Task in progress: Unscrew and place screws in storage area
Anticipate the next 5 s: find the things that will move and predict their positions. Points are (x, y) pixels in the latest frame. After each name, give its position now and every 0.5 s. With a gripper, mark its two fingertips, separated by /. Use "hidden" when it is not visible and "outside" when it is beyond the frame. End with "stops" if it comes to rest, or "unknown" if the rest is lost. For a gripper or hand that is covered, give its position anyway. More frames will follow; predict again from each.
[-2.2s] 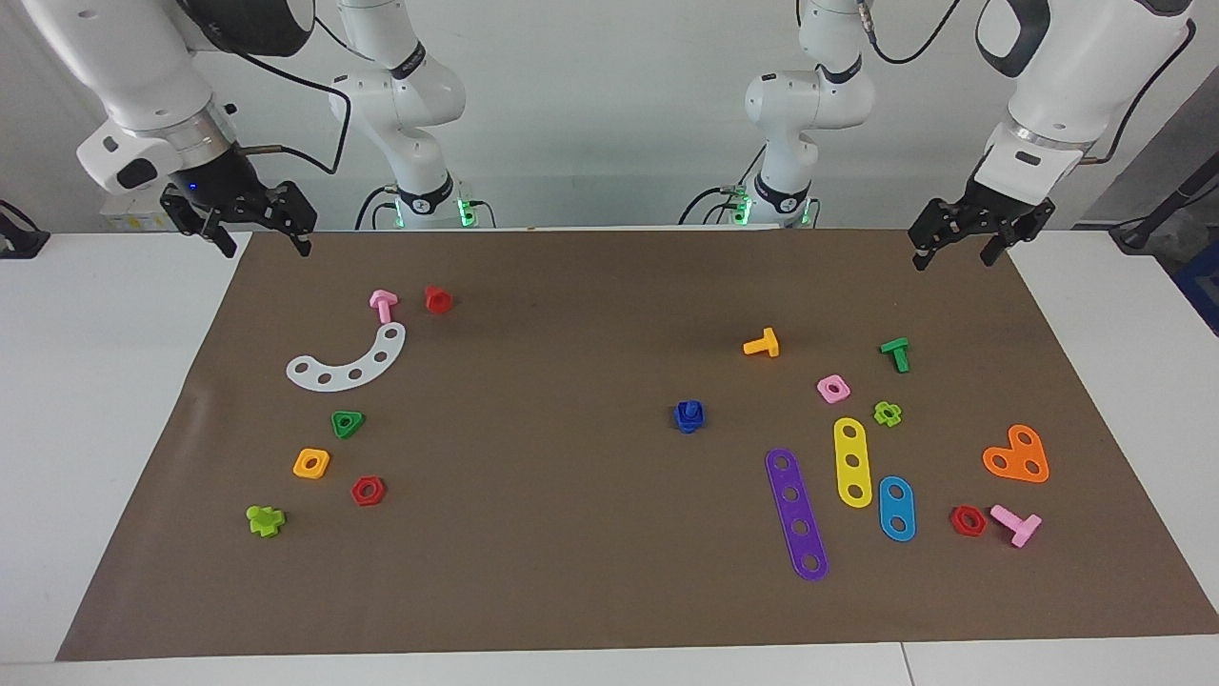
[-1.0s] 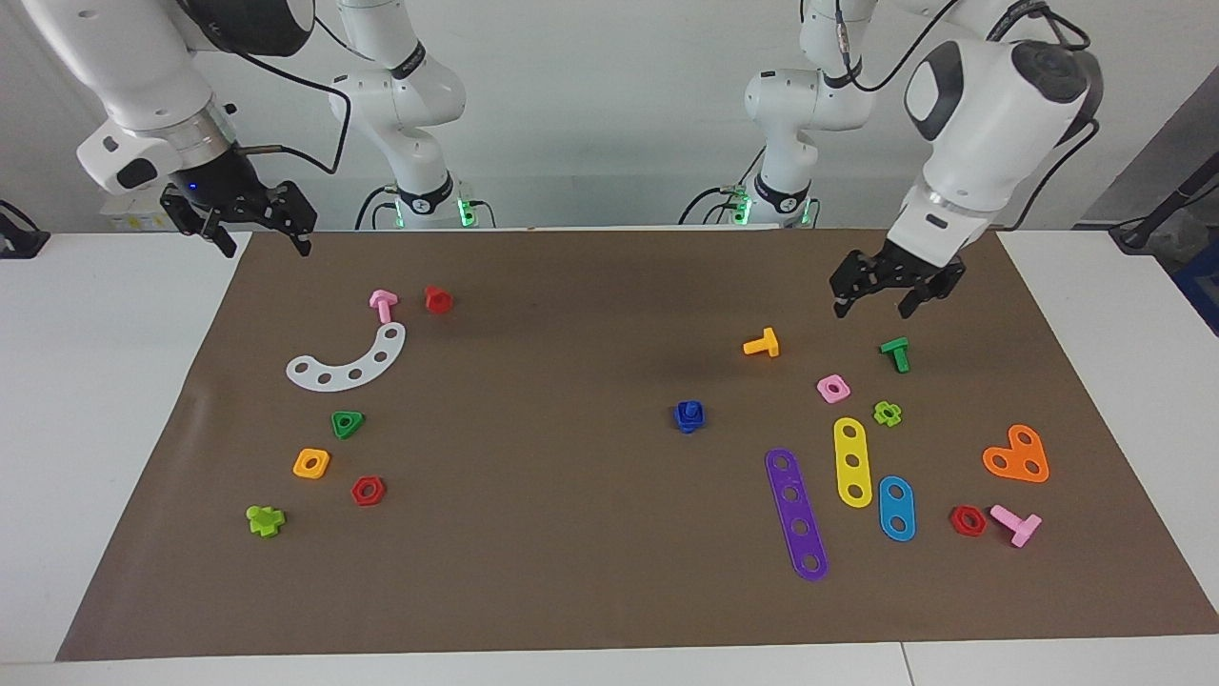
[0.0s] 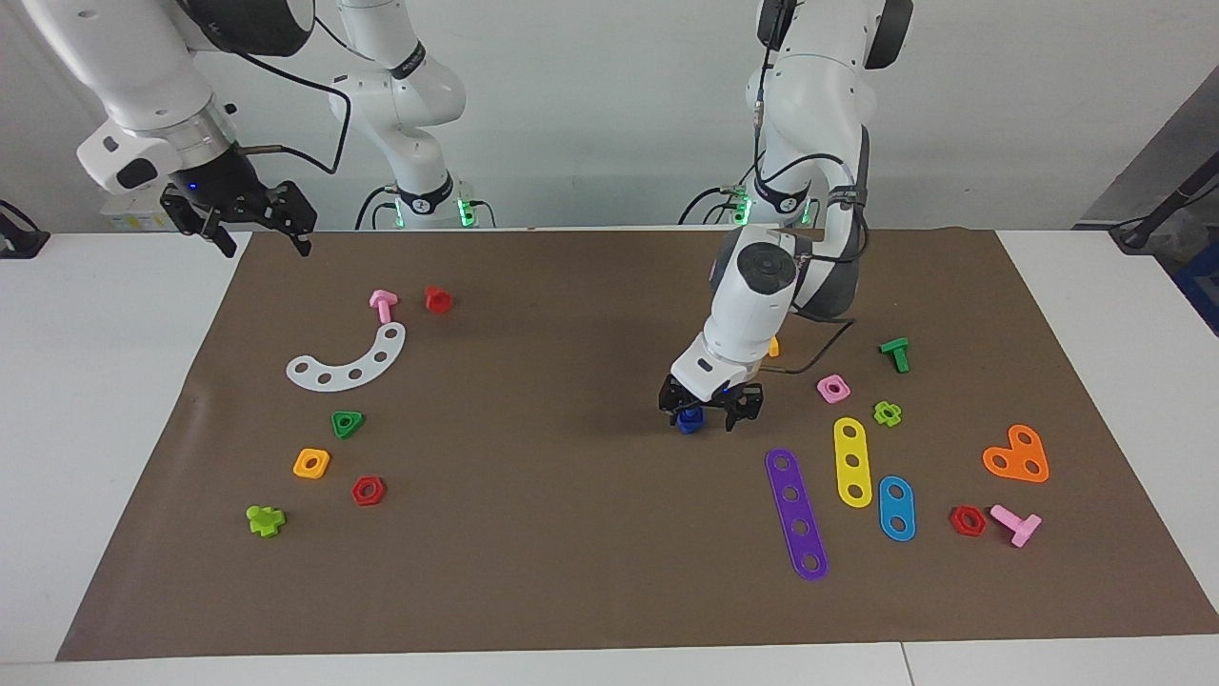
blue square nut: (689, 412) (689, 412) (689, 412) (689, 412) (691, 411) (694, 408) (717, 408) (772, 417) stops
robot's left gripper: (677, 418)/(728, 423) (670, 415)/(717, 421) (667, 412)/(709, 419) (673, 410)/(709, 416) (679, 412)/(705, 416) (681, 411)/(706, 415) (700, 404)/(727, 406) (773, 414)/(799, 415) (761, 412)/(795, 414) (782, 408)/(835, 410) (897, 340)/(956, 339)
robot's right gripper: (233, 252)/(303, 251) (233, 252)/(303, 251) (233, 252)/(303, 251) (233, 252)/(303, 251) (233, 252)/(303, 251) (233, 252)/(303, 251) (233, 252)/(303, 251) (233, 252)/(303, 251) (233, 252)/(303, 251) (277, 270)/(347, 266) (504, 338)/(566, 332)

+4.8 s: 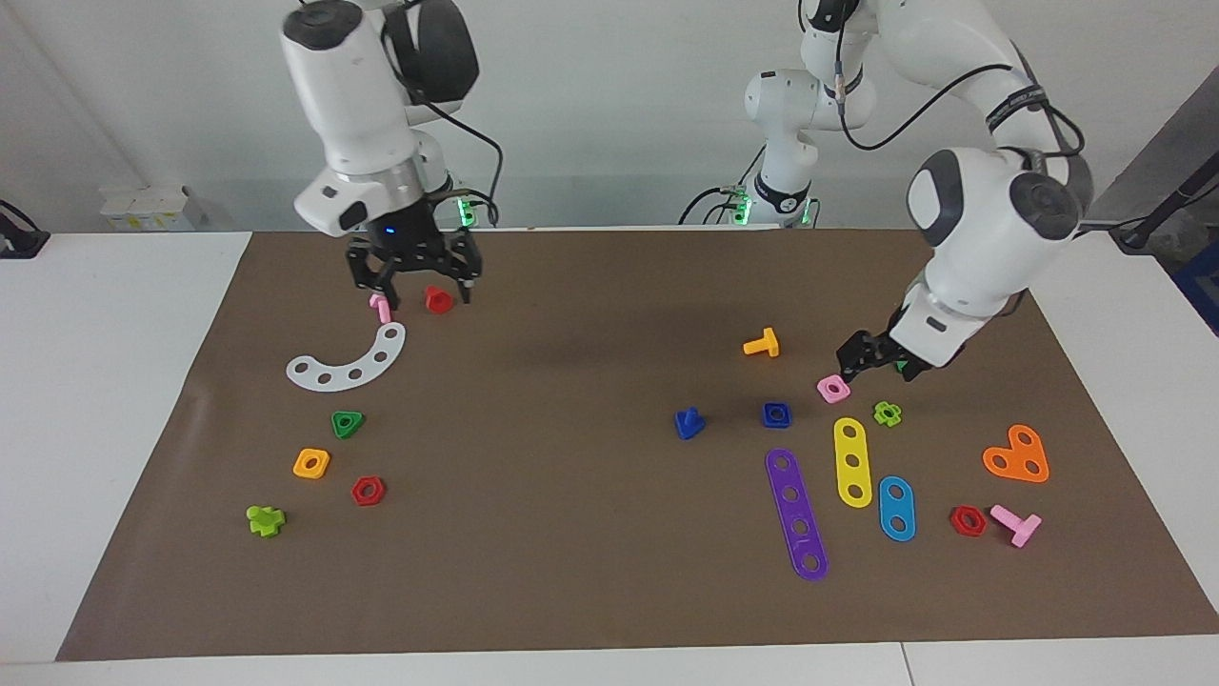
blue triangle-head screw: (689, 423) (689, 423) (689, 423) (689, 423) (689, 423) (689, 423) (689, 424) (684, 432) (589, 439) (436, 438) (404, 435)
robot's left gripper: (846, 376)/(902, 374) (931, 307)/(992, 305) (930, 263)/(992, 263) (918, 263)/(982, 259) (919, 262)/(983, 259) (922, 263)/(985, 260) stops
robot's right gripper: (392, 305)/(459, 299) (605, 381)/(663, 377) (662, 419)/(716, 415) (670, 414)/(712, 409) (670, 421)/(701, 417) (678, 421)/(704, 417) (682, 422)/(706, 418) (685, 426)/(696, 425) (603, 446)/(615, 444) (394, 432)/(406, 430) (379, 432)/(390, 430)

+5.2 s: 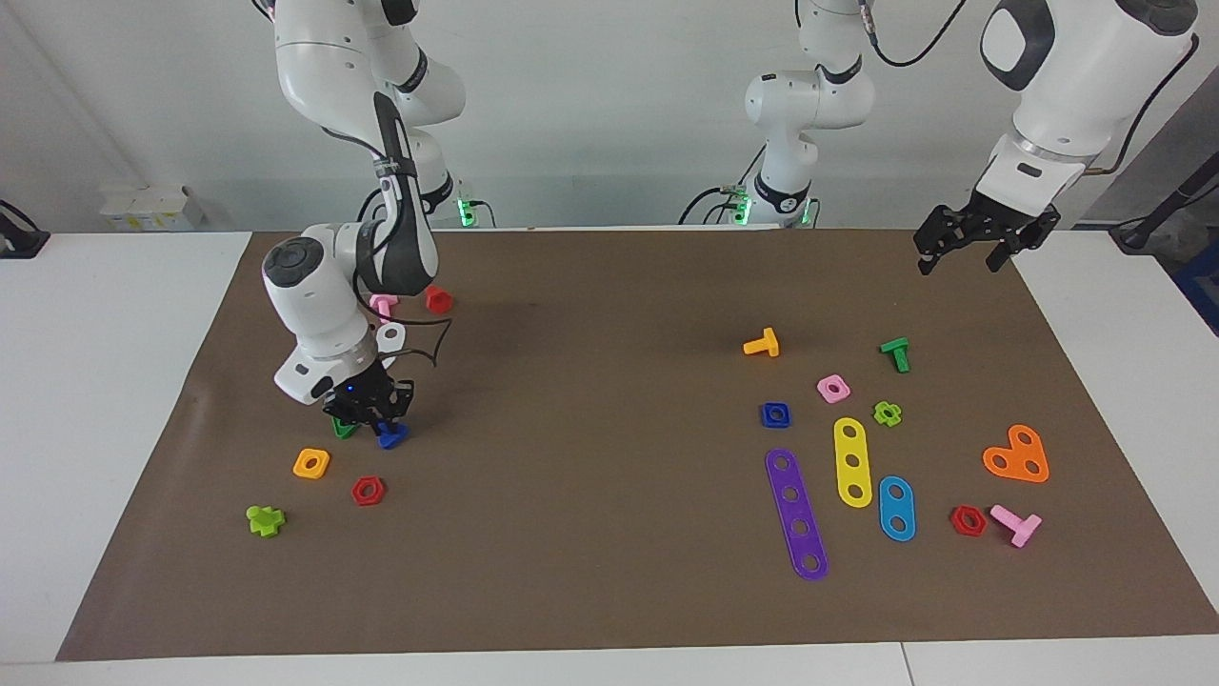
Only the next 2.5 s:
robot's right gripper: (381, 432)/(393, 429) (340, 421)/(396, 415) (266, 311)/(331, 312) (242, 269)/(304, 272) (234, 256)/(301, 258) (230, 251)/(300, 252)

